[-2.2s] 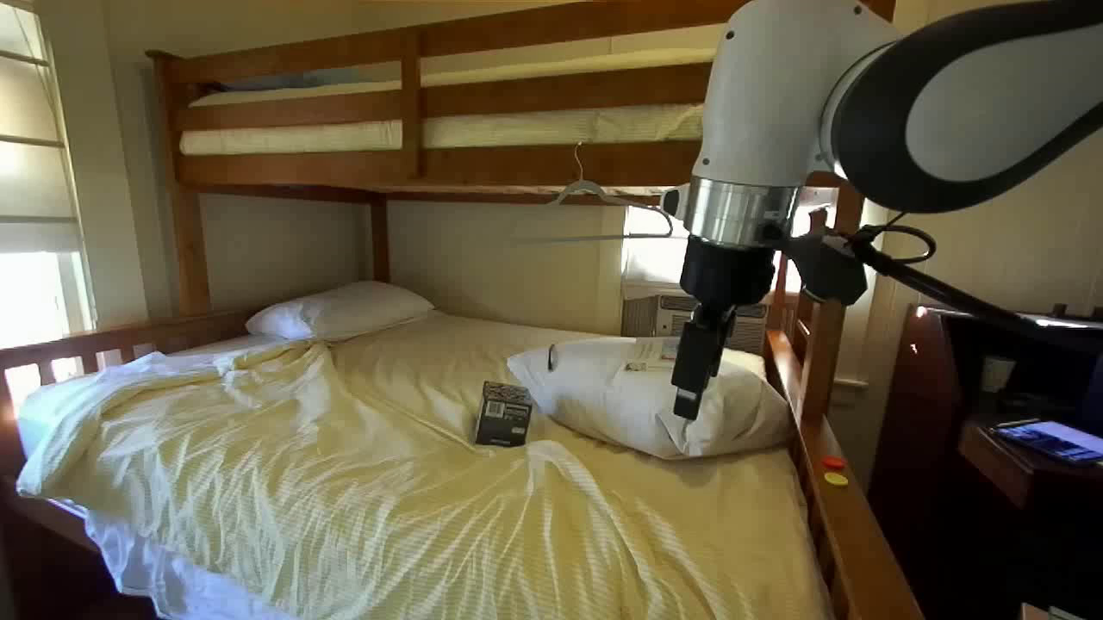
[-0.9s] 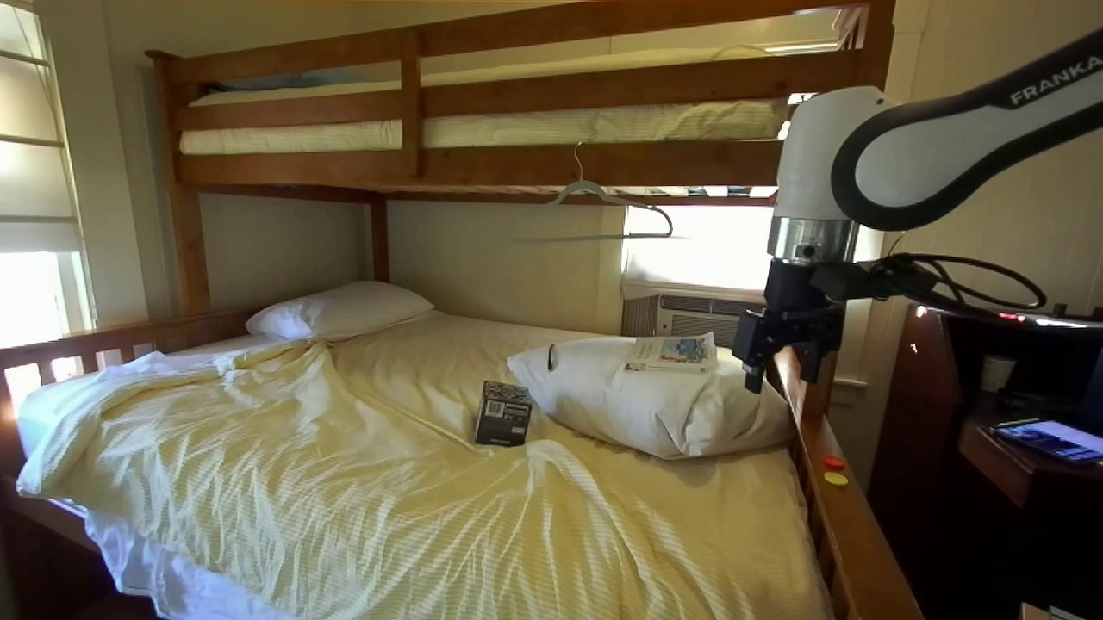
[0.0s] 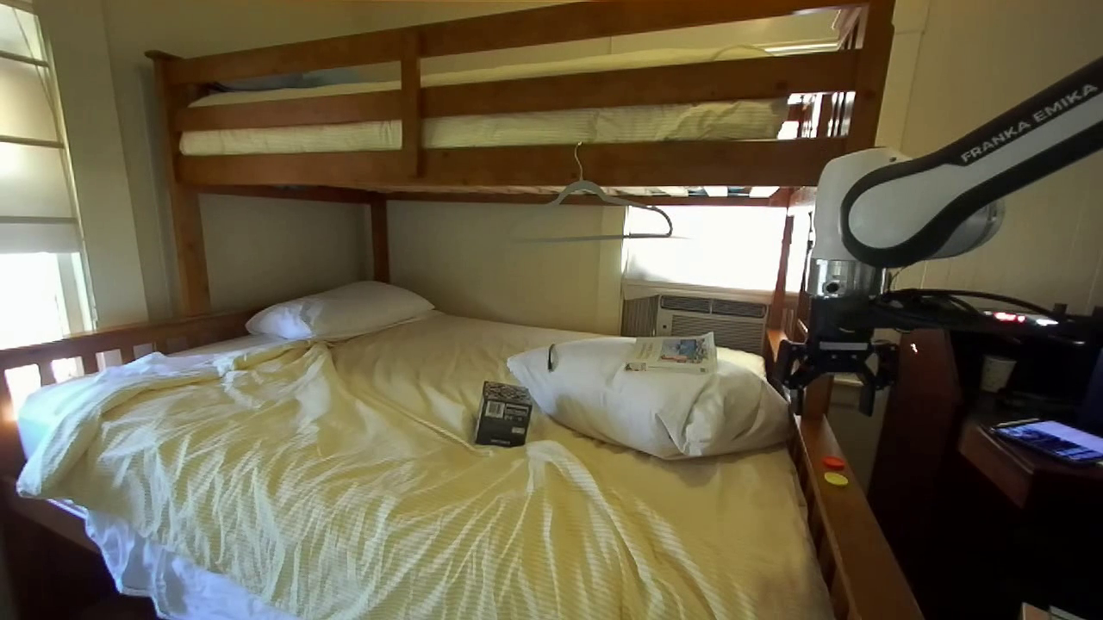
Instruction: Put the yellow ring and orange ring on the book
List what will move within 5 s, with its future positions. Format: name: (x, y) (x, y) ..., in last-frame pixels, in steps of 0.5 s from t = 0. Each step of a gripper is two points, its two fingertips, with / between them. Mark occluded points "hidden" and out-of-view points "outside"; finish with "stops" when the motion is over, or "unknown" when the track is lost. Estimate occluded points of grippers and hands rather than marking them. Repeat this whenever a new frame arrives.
yellow ring: (836, 479) (836, 479) (836, 479) (836, 479) (836, 479) (836, 479) (836, 479) (836, 479) (836, 479) (830, 464) (820, 438)
gripper: (862, 412)/(799, 412) (878, 425)/(812, 418) (888, 435)/(821, 426) (875, 447)/(811, 435) (861, 464)/(799, 450) (862, 479)/(801, 463) (865, 489)/(804, 469) (865, 490)/(811, 471) (862, 490)/(815, 472) (839, 482)/(817, 473) (837, 476)/(816, 468)

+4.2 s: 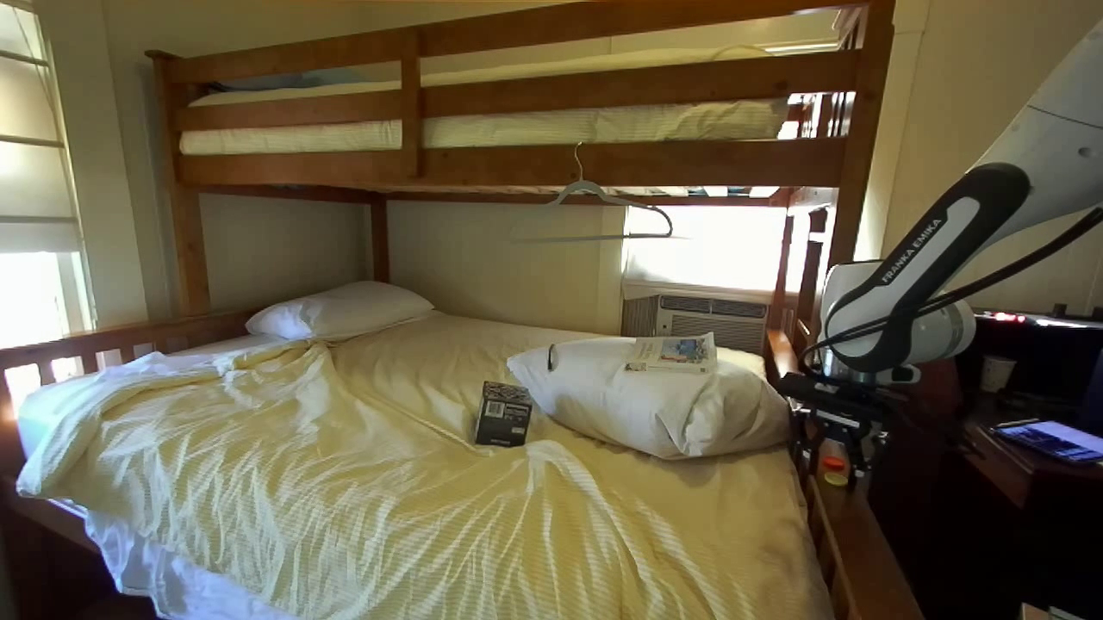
yellow ring: (836, 479) (826, 454) (816, 428) (806, 404) (795, 375) (760, 311) (734, 298) (721, 293) (699, 296) (671, 303) (657, 325)
gripper: (852, 486)/(815, 472) (839, 482)/(817, 473) (830, 452)/(809, 444) (817, 410)/(796, 403) (804, 378)/(784, 371) (762, 308)/(744, 305) (749, 305)/(731, 303) (736, 293)/(720, 289) (697, 290)/(682, 288) (684, 295)/(670, 294) (666, 326)/(652, 326)

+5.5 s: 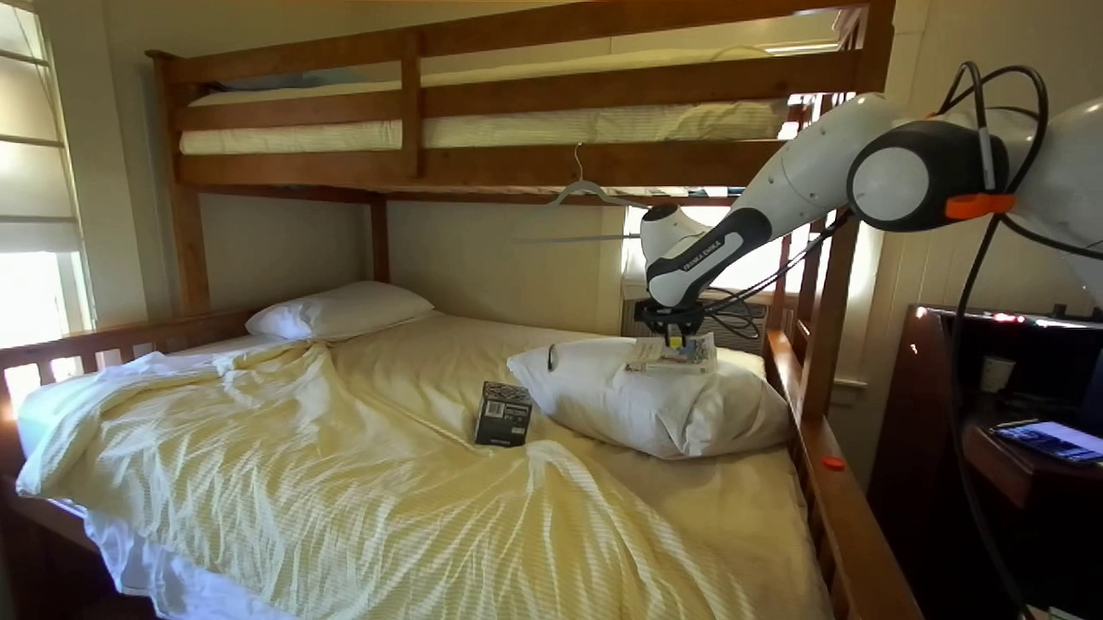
gripper: (685, 343)/(671, 343) (695, 337)/(681, 336) (699, 337)/(686, 336) (707, 342)/(684, 339) (710, 332)/(674, 329) (681, 324)/(643, 320) (672, 335)/(631, 336) (768, 364)/(718, 372) (815, 389)/(761, 394) (791, 390)/(739, 390) (827, 415)/(770, 408)

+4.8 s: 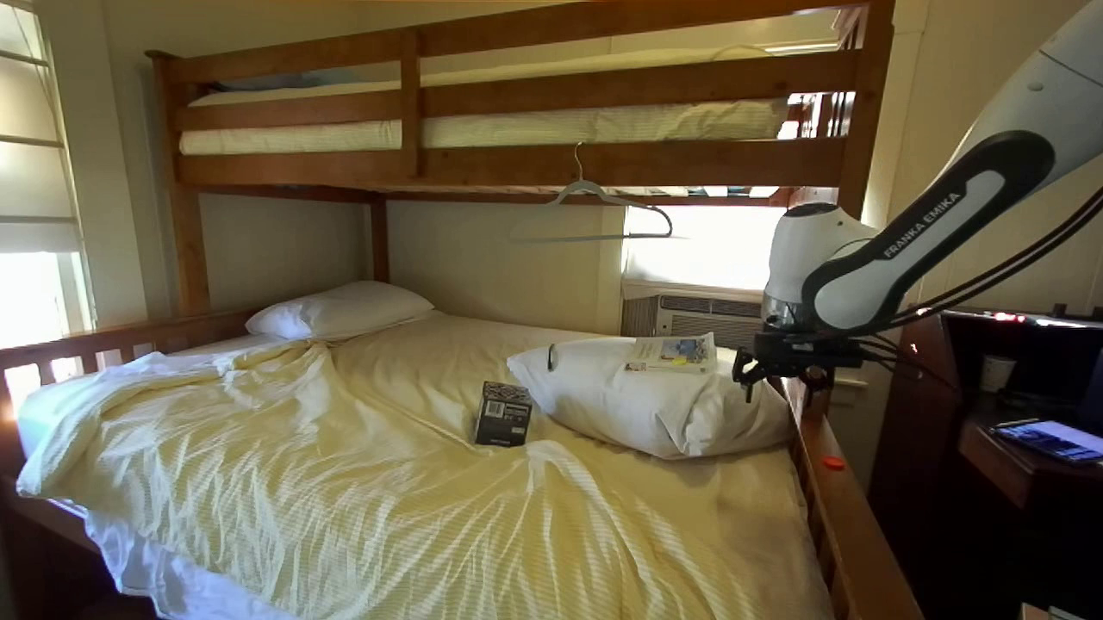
gripper: (803, 404)/(750, 399) (840, 420)/(783, 412) (847, 435)/(789, 423) (874, 445)/(815, 430) (873, 449)/(815, 433) (860, 452)/(808, 436) (855, 462)/(808, 448) (852, 467)/(812, 454) (850, 467)/(816, 456) (846, 468)/(818, 459) (840, 465)/(819, 458)

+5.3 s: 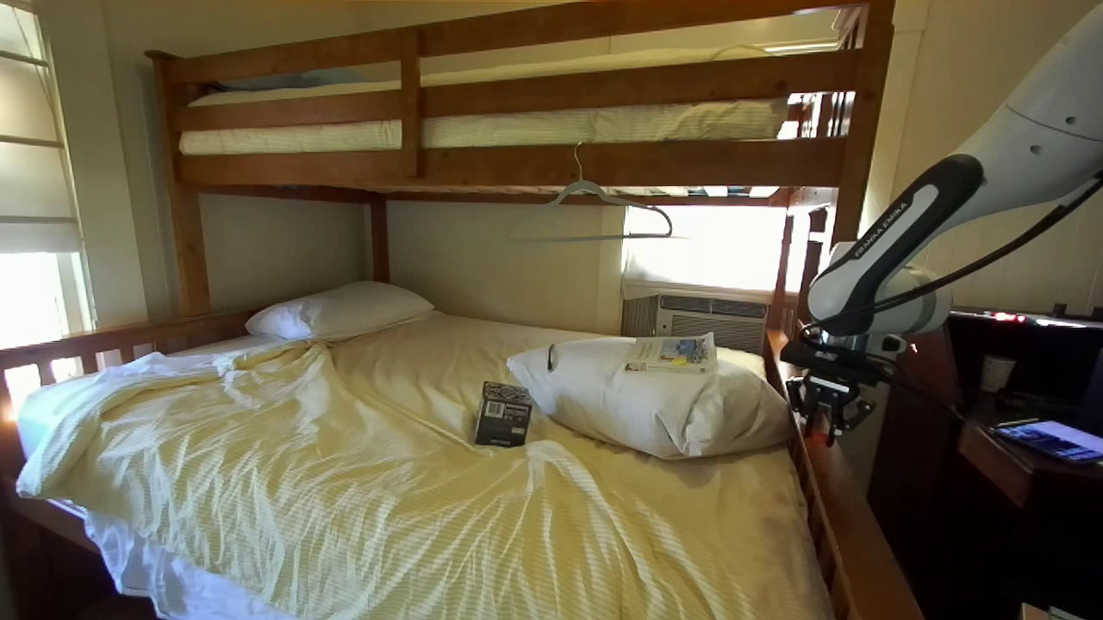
orange ring: (819, 437) (805, 400) (776, 351) (740, 323) (704, 295) (683, 309) (664, 329) (665, 337) (679, 350) (681, 357) (681, 358)
gripper: (829, 443)/(810, 436) (816, 410)/(797, 403) (784, 359)/(767, 352) (717, 285)/(703, 280) (708, 296)/(694, 291) (671, 308)/(657, 304) (671, 333)/(658, 330) (673, 341)/(659, 338) (687, 354)/(673, 351) (693, 358)/(679, 354) (707, 346)/(675, 336)

